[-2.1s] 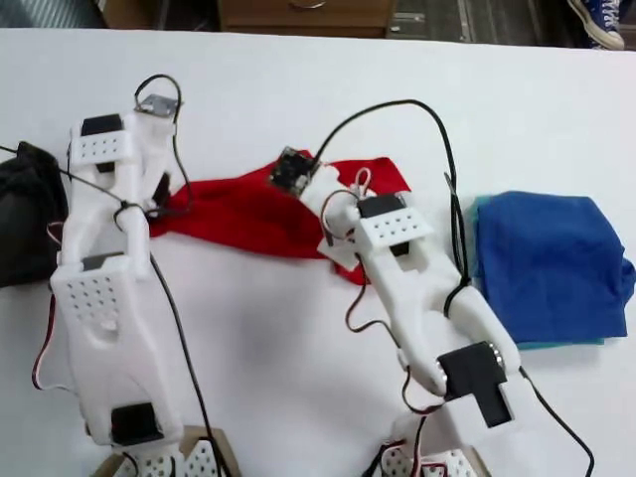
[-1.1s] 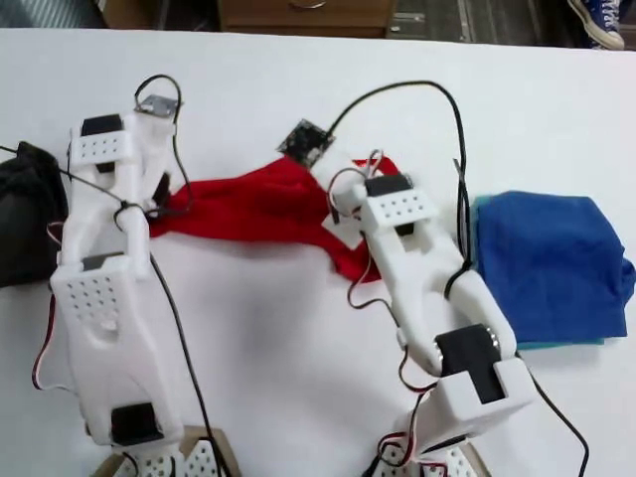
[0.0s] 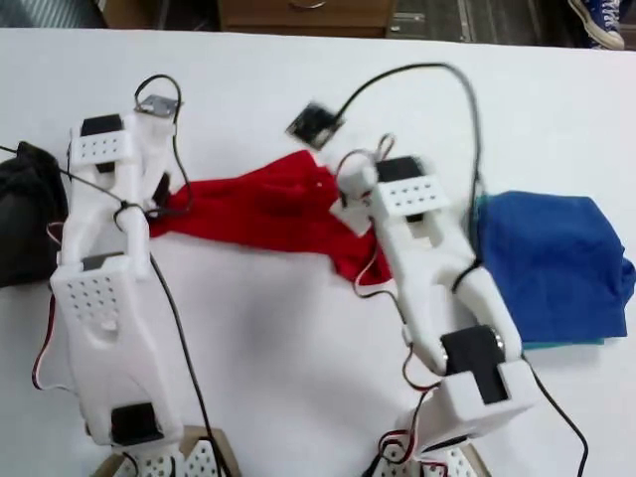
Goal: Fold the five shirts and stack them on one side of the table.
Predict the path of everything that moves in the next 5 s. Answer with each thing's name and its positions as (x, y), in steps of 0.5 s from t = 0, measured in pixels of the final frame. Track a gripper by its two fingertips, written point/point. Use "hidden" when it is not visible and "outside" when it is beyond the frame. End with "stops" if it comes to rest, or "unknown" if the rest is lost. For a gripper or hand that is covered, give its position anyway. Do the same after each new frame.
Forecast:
red T-shirt: (299, 210) (295, 192) (308, 160) (324, 137) (348, 136) (354, 155) (357, 170) (351, 190) (347, 227) (351, 261) (341, 256)
left gripper: (161, 223)/(156, 225) (159, 182)/(154, 185) (139, 153)/(134, 156) (117, 132)/(111, 135) (108, 131)/(102, 134) (106, 138)/(100, 141) (89, 147)/(82, 150) (48, 173)/(41, 176) (21, 203)/(13, 206) (20, 212)/(10, 214) (53, 191)/(44, 193)
right gripper: (347, 183)/(353, 179) (391, 132)/(397, 128) (424, 59)/(432, 55) (473, 3)/(484, 0) (522, 0)/(545, 0) (547, 0)/(573, 0) (565, 0)/(594, 0) (586, 9)/(612, 10) (614, 51)/(632, 52) (629, 124)/(634, 121) (576, 111)/(581, 107)

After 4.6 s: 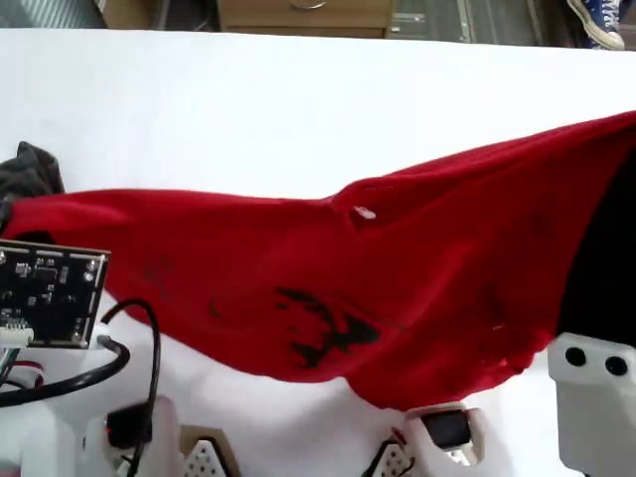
red T-shirt: (352, 268) (338, 252) (324, 237) (310, 221) (308, 228) (304, 228) (303, 236) (304, 239) (304, 230) stops
left gripper: (20, 214)/(10, 216) (61, 186)/(53, 188) (103, 158)/(95, 160) (144, 130)/(138, 132) (147, 118)/(141, 120) (157, 137)/(151, 139) (166, 161)/(160, 163) (170, 171)/(164, 173) (168, 160)/(162, 162) (172, 158)/(166, 160) (181, 170)/(176, 172)
right gripper: (632, 139)/(634, 135) (562, 104)/(568, 99) (493, 70)/(501, 64) (423, 35)/(433, 28) (401, 57)/(411, 51) (413, 57)/(422, 52) (408, 83)/(416, 78) (399, 85)/(406, 81) (390, 46)/(398, 41) (380, 52)/(387, 48) (383, 68)/(390, 64)

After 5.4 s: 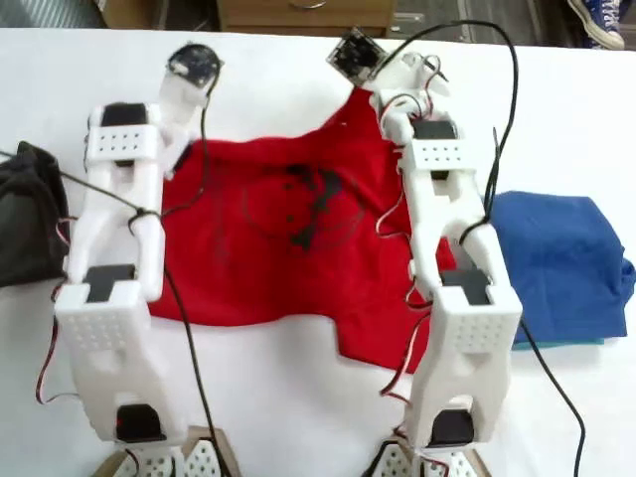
red T-shirt: (305, 233) (305, 231) (304, 231) (305, 236) (307, 242) (310, 251) (313, 260) (315, 268) stops
left gripper: (180, 162)/(174, 164) (180, 159)/(174, 161) (180, 157)/(174, 159) (178, 164)/(172, 166) (175, 177)/(169, 179) (174, 209)/(168, 211) (174, 232)/(168, 234) (173, 257)/(167, 259) (173, 274)/(168, 276) (172, 292)/(166, 294) (169, 300)/(163, 302)
right gripper: (380, 81)/(387, 78) (374, 89)/(380, 85) (373, 97)/(380, 93) (395, 106)/(402, 102) (414, 118)/(421, 114) (422, 152)/(429, 148) (426, 198)/(433, 194) (426, 265)/(433, 261) (431, 293)/(438, 289) (426, 311)/(433, 307) (424, 321)/(431, 317)

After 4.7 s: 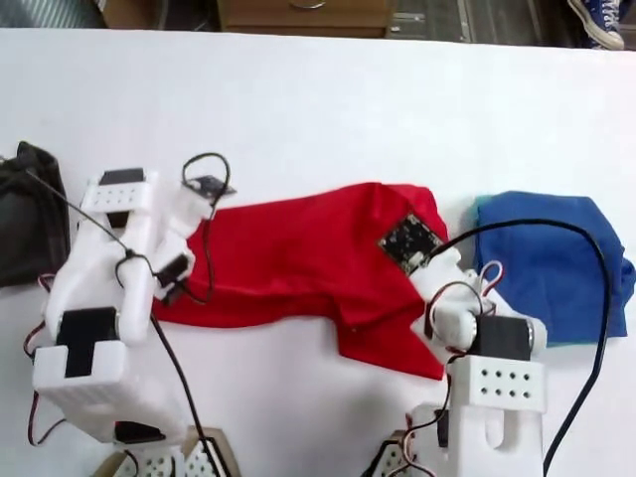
red T-shirt: (315, 270) (314, 271) (315, 272) (315, 274) (314, 274) (309, 278) (307, 273) (300, 262) (294, 255) stops
left gripper: (173, 300)/(167, 302) (167, 300)/(161, 302) (173, 319)/(167, 321) (176, 329)/(160, 328) (179, 297)/(139, 290) (185, 290)/(142, 284) (188, 267)/(146, 263) (184, 244)/(145, 242) (180, 227)/(143, 227) (177, 195)/(138, 196) (225, 211)/(187, 203)
right gripper: (425, 317)/(432, 313) (423, 324)/(430, 320) (425, 327)/(432, 323) (427, 344)/(439, 336) (428, 335)/(455, 315) (416, 285)/(448, 264) (400, 245)/(435, 226) (404, 231)/(439, 214) (412, 227)/(445, 211) (412, 183)/(447, 167) (399, 207)/(431, 192)

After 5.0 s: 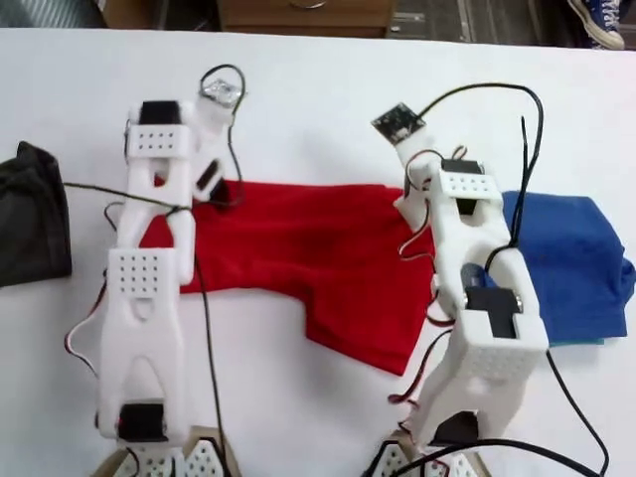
left gripper: (225, 211)/(187, 203) (209, 207)/(171, 203) (199, 206)/(161, 203) (190, 209)/(152, 208) (180, 221)/(143, 220) (170, 233)/(133, 233) (158, 238)/(129, 240) (142, 235)/(135, 236) (134, 220)/(129, 222) (138, 219)/(133, 221) (142, 218)/(137, 220)
right gripper: (399, 207)/(431, 192) (413, 207)/(445, 193) (402, 196)/(435, 182) (394, 189)/(427, 174) (397, 190)/(431, 173) (400, 191)/(436, 173) (404, 206)/(441, 186) (407, 246)/(444, 226) (407, 286)/(443, 264) (407, 296)/(443, 273) (407, 305)/(442, 282)

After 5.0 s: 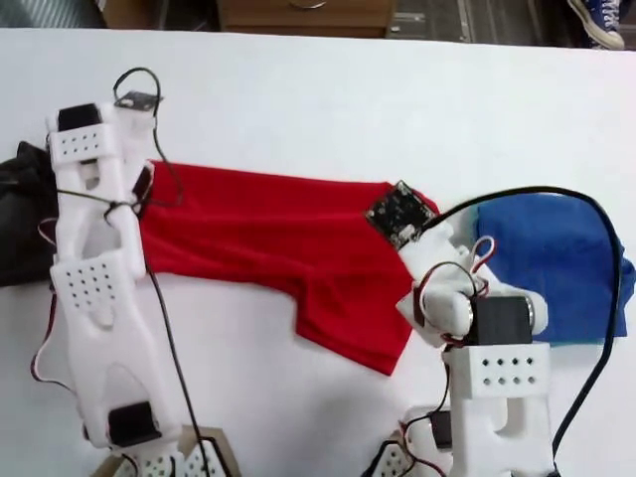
red T-shirt: (289, 248) (290, 248) (290, 248) (290, 248) (290, 248) (290, 248) (291, 251) (291, 247) (284, 236) stops
left gripper: (142, 218)/(137, 220) (153, 220)/(140, 222) (164, 223)/(143, 223) (174, 226)/(147, 225) (176, 227)/(148, 226) (187, 227)/(158, 225) stops
right gripper: (407, 305)/(442, 282) (388, 329)/(417, 301) (369, 353)/(391, 320) (357, 373)/(374, 338) (358, 381)/(374, 346) (350, 374)/(363, 341) (348, 363)/(351, 355) (341, 338)/(344, 331) (366, 289)/(368, 282) (358, 271)/(360, 264) (353, 260)/(355, 252)

